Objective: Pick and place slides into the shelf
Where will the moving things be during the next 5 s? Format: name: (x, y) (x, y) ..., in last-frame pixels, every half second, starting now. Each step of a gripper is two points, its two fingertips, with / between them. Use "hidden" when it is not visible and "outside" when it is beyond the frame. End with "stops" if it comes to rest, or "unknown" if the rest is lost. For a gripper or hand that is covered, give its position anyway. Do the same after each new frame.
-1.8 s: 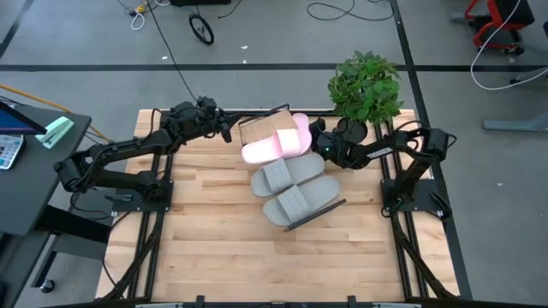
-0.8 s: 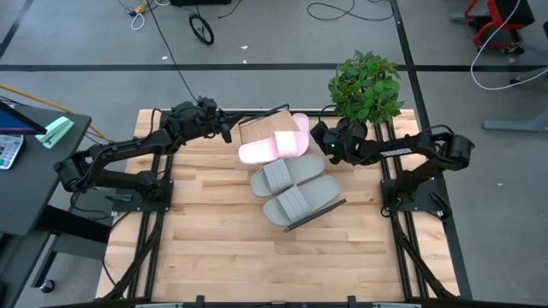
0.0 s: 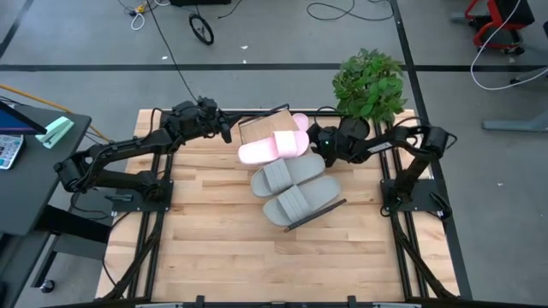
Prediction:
pink slide: (303, 141) (301, 141) (303, 137) (307, 129) (309, 124) (311, 118) (311, 110) (301, 106) (290, 104) (282, 119) (275, 125)
robot's left gripper: (243, 115)/(243, 115) (243, 116)/(243, 117) (242, 117)/(243, 118) (242, 117)/(243, 118) (242, 117)/(243, 118) (242, 118)/(243, 118) (242, 118)/(243, 118) (242, 118)/(243, 119) (243, 111)/(243, 113) (247, 116)/(246, 127) (248, 114)/(247, 125)
robot's right gripper: (303, 139)/(310, 149) (305, 147)/(305, 148) (312, 139)/(312, 140) (317, 131)/(318, 131) (317, 127)/(318, 127) (320, 117)/(321, 117) (322, 108)/(324, 107) (309, 100)/(311, 99) (306, 99)/(307, 97) (292, 111)/(293, 109) (287, 116)/(287, 115)

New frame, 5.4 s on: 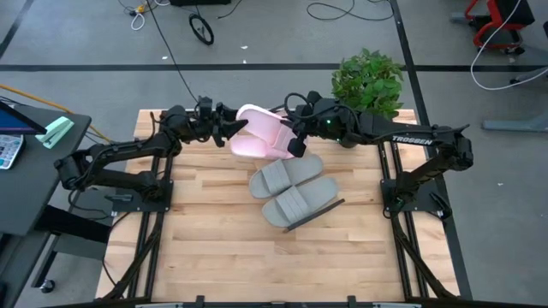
pink slide: (271, 127) (270, 127) (267, 117) (263, 103) (260, 99) (252, 110) (253, 115) (267, 117) (269, 120) (263, 122) (262, 123)
robot's left gripper: (247, 111)/(248, 120) (247, 114)/(247, 116) (242, 103)/(242, 105) (237, 94)/(237, 95) (235, 97)/(237, 97) (226, 109)/(228, 109) (228, 115)/(229, 114) (243, 120)/(244, 119) (245, 122)/(246, 121) (239, 121)/(240, 121) (237, 123)/(238, 122)
robot's right gripper: (281, 120)/(282, 119) (280, 125)/(281, 122) (283, 132)/(287, 119) (301, 126)/(305, 114) stops

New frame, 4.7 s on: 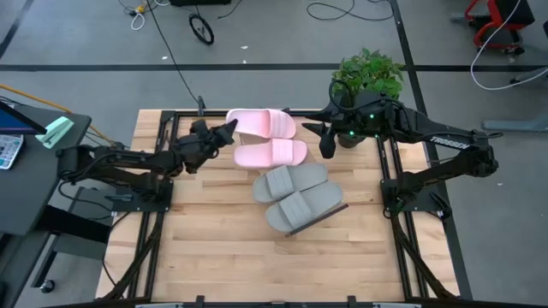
pink slide: (261, 123) (262, 123) (262, 125) (263, 126) (265, 130) (267, 133) stops
robot's left gripper: (236, 122)/(238, 122) (237, 123)/(237, 122) (239, 133)/(240, 132) (237, 130)/(237, 128) (235, 124)/(235, 122) (241, 141)/(240, 139) (245, 148)/(244, 145) (245, 145)/(244, 142) (245, 143)/(244, 140) (245, 141)/(244, 138) (248, 147)/(245, 138)
robot's right gripper: (302, 124)/(305, 117) (302, 124)/(305, 117) (302, 124)/(305, 116) (300, 126)/(302, 118) (300, 126)/(302, 118) (301, 129)/(304, 121) (302, 133)/(304, 125) (301, 137)/(302, 129) (303, 141)/(305, 133) stops

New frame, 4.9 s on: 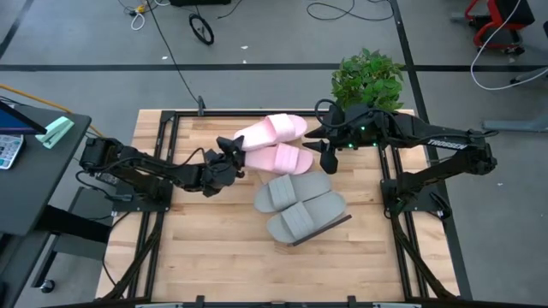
robot's left gripper: (246, 145)/(244, 137) (246, 151)/(243, 142) (247, 159)/(244, 150) (246, 165)/(250, 160) (247, 170)/(251, 164) (236, 169)/(241, 161) (240, 167)/(246, 159) (245, 164)/(250, 158) (254, 166)/(256, 164) stops

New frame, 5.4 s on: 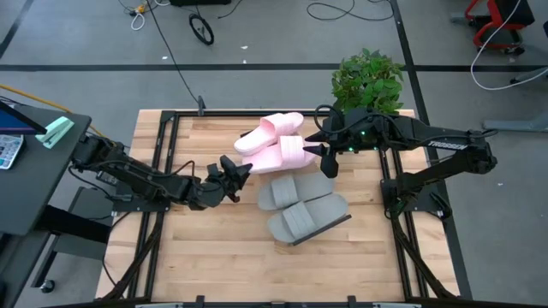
pink slide: (269, 133) (274, 138) (274, 144) stops
robot's left gripper: (252, 169)/(252, 166) (261, 174)/(261, 172) (257, 176)/(257, 174) (259, 172)/(259, 170) (257, 171)/(257, 169) (261, 175)/(261, 173) (259, 172)/(259, 170) (256, 170)/(256, 168) (258, 171)/(258, 169) (258, 175)/(259, 172) (261, 175)/(263, 170)

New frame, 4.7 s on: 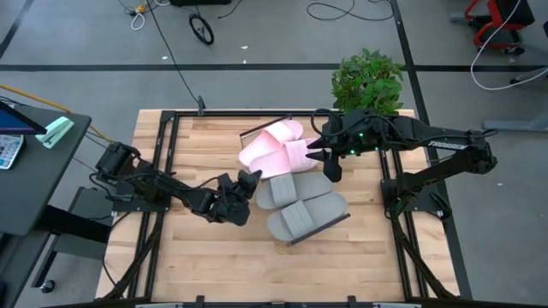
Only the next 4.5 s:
robot's left gripper: (260, 176)/(261, 171) (263, 174)/(264, 168) (267, 174)/(269, 171) (261, 182)/(265, 177) (241, 181)/(247, 177) (226, 159)/(233, 157) (230, 167)/(239, 163) (235, 166)/(238, 159) (235, 161)/(238, 154) (238, 156)/(240, 152)

